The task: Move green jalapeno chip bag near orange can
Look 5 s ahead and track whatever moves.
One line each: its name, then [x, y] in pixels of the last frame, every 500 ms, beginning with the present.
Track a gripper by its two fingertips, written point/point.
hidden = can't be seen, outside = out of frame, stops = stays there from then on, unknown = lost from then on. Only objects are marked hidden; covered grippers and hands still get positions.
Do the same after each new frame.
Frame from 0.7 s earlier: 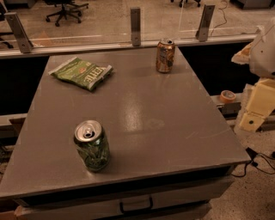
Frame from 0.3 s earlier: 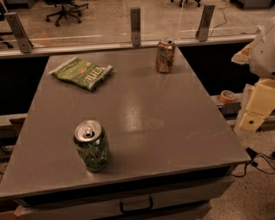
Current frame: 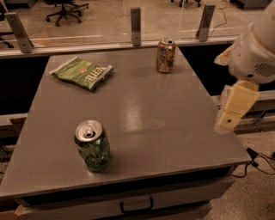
green jalapeno chip bag: [81, 73] [81, 73] [81, 73] [81, 73] [81, 73] [81, 73] [81, 73] [79, 73] [78, 70] [84, 68] [107, 69]
robot gripper with yellow fingers: [223, 132]/[217, 128] [159, 111]/[155, 108] [134, 104]/[130, 101] [121, 101]/[118, 98] [95, 95]/[92, 91] [80, 93]/[79, 89] [74, 93]/[73, 87] [79, 89]/[79, 83] [84, 81]/[84, 77] [94, 75]/[93, 72] [116, 76]/[116, 73]

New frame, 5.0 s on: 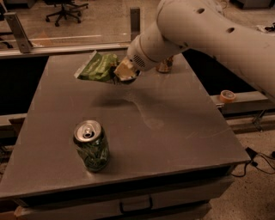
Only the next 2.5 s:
green jalapeno chip bag: [107, 69] [139, 78] [158, 83] [167, 85] [169, 83] [168, 83]
robot gripper with yellow fingers: [116, 76]/[116, 73] [148, 85]/[147, 82] [166, 90]/[165, 86] [174, 91]/[173, 87] [176, 90]/[174, 84] [172, 88]/[169, 82]

